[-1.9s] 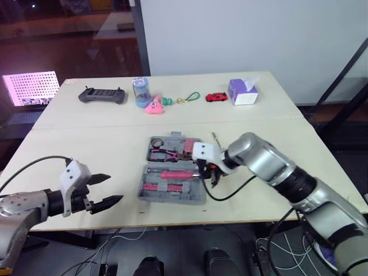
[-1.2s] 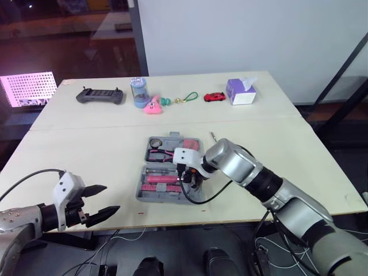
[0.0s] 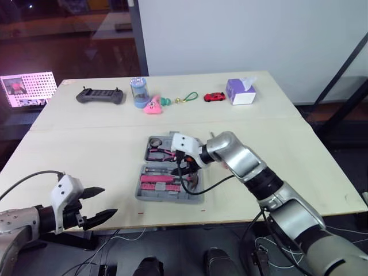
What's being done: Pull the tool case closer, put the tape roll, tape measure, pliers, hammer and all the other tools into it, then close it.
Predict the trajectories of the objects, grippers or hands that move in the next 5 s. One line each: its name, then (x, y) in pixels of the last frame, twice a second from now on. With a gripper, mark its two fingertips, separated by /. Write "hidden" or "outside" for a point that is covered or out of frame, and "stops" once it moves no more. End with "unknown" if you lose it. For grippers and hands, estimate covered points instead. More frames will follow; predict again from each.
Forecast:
pink-handled screwdriver: (224, 157) (224, 157) (224, 157) (224, 157) (224, 157) (224, 157) (224, 157) (225, 157) (226, 158) (227, 158) (230, 169)
left gripper: (105, 189)/(118, 209) (114, 183)/(126, 203) (114, 182)/(126, 202) (112, 180)/(125, 200) (100, 177)/(115, 191) (63, 185)/(84, 192) (73, 179)/(91, 189) (110, 165)/(122, 184) (116, 166)/(128, 187) (122, 168)/(134, 190) (130, 169)/(141, 192)
right gripper: (171, 174)/(172, 171) (165, 172)/(166, 170) (165, 177)/(166, 175) (168, 178)/(170, 175) (191, 164)/(196, 156) (243, 166)/(258, 157) (250, 164)/(268, 156) (229, 152)/(244, 142) (226, 154)/(239, 145) (222, 155)/(233, 147) (225, 164)/(232, 160)

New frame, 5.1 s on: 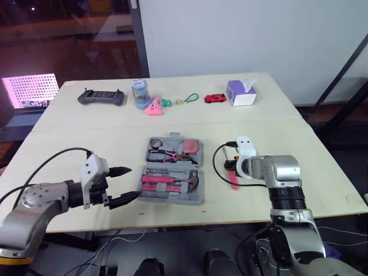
pink-handled screwdriver: (231, 172) (238, 171) (246, 170) (245, 169) (243, 169) (243, 171) (245, 174) (242, 174) (242, 174) (242, 173) (241, 168)
left gripper: (132, 170)/(142, 192) (132, 171)/(141, 193) (131, 174)/(140, 196) (126, 177)/(139, 199) (125, 177)/(138, 199) (127, 174)/(140, 196) (130, 170)/(143, 192) (132, 168)/(144, 190) (132, 168)/(144, 190) stops
right gripper: (226, 167)/(232, 164) (232, 156)/(239, 153) (237, 158)/(253, 147) (237, 161)/(247, 155) (238, 163)/(245, 161) (239, 167)/(245, 165) (240, 173)/(246, 169) (236, 172)/(242, 167) (233, 166)/(241, 162) (236, 171)/(242, 168) (237, 169)/(242, 166)

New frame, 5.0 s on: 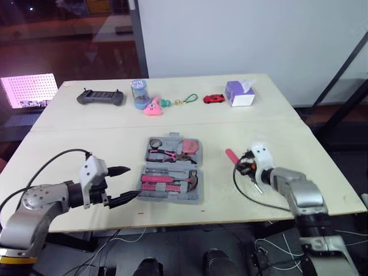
pink-handled screwdriver: (241, 168) (212, 150) (186, 185) (179, 188) (171, 191) (163, 194) stops
left gripper: (131, 169)/(141, 191) (115, 178)/(128, 199) (112, 192)/(124, 214) (111, 194)/(124, 217) (109, 197)/(123, 220) (108, 199)/(122, 223) (107, 197)/(122, 221) (106, 195)/(121, 219) (106, 194)/(120, 217) (100, 192)/(114, 214) (95, 177)/(104, 187)
right gripper: (237, 169)/(242, 166) (208, 153)/(210, 149) (183, 188)/(184, 183) (176, 191)/(177, 185) (170, 193)/(171, 187) (163, 196)/(164, 189) (156, 190)/(157, 185) (148, 184)/(149, 182) (151, 191)/(152, 189) (154, 195)/(154, 193) (196, 164)/(197, 162)

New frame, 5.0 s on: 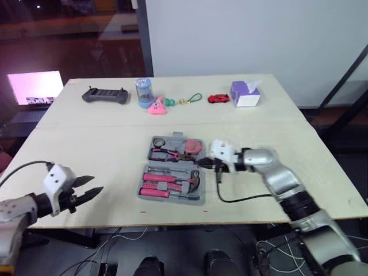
pink-handled hammer: (169, 180) (169, 180) (170, 180) (171, 182) (170, 187) (169, 193) (170, 196) stops
pink-handled screwdriver: (163, 195) (163, 195) (164, 195) (166, 198) (166, 204) (165, 211) (166, 215) stops
grey tool case: (170, 170) (170, 170) (171, 170) (172, 173) (170, 177) (170, 182) (171, 186) (174, 186) (174, 186) (174, 186) (170, 184)
left gripper: (95, 177)/(104, 187) (122, 168)/(124, 171) (144, 163)/(145, 165) (146, 166)/(146, 168) (144, 172)/(144, 174) (143, 177)/(143, 180) (144, 181)/(144, 183) (135, 181)/(136, 183) (152, 193)/(153, 195) (166, 202)/(166, 204) (166, 204)/(166, 206)
right gripper: (196, 164)/(197, 162) (212, 167)/(213, 164) (199, 168)/(200, 166) (196, 168)/(196, 166) (193, 171)/(194, 168) (193, 175)/(193, 173) (194, 178)/(195, 176) (212, 175)/(213, 172) (209, 161)/(209, 159) (192, 158)/(191, 155) (182, 154)/(181, 151)

